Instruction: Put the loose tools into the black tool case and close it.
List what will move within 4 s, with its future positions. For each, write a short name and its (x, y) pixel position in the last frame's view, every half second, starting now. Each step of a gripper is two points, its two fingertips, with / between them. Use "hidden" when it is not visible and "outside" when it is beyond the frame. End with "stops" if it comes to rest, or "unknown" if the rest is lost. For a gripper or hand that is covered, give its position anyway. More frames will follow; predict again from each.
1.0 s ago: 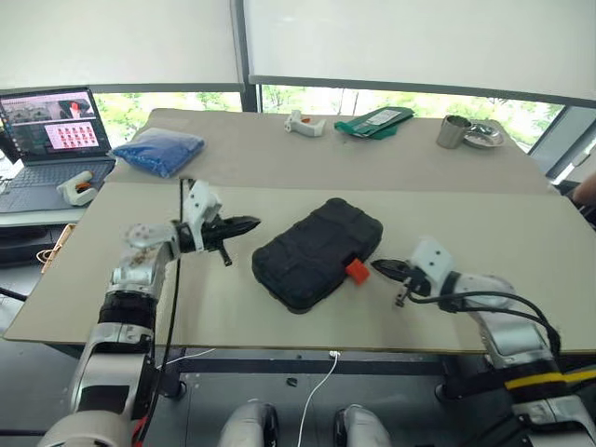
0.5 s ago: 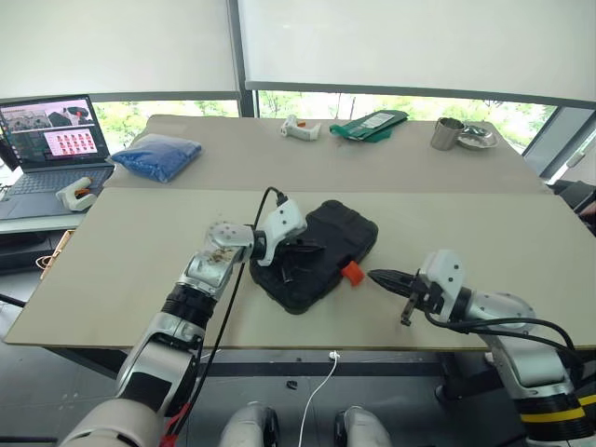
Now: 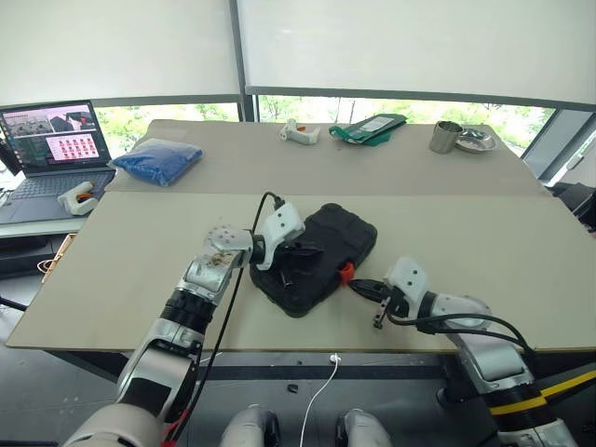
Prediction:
orange tool case latch: (346, 273) (346, 274) (347, 275) (344, 273) (348, 276) (350, 278) (343, 278) (334, 276) (333, 277)
left gripper: (324, 250)/(322, 252) (323, 250)/(322, 252) (324, 250)/(322, 253) (320, 250)/(319, 253) (324, 253)/(322, 256) (330, 258)/(328, 261) stops
right gripper: (348, 282)/(348, 285) (348, 284)/(349, 287) (353, 288)/(354, 291) (347, 279)/(348, 282) (349, 285)/(350, 288) (351, 286)/(352, 288) (344, 283)/(345, 286) (335, 282)/(335, 285) (341, 282)/(341, 284)

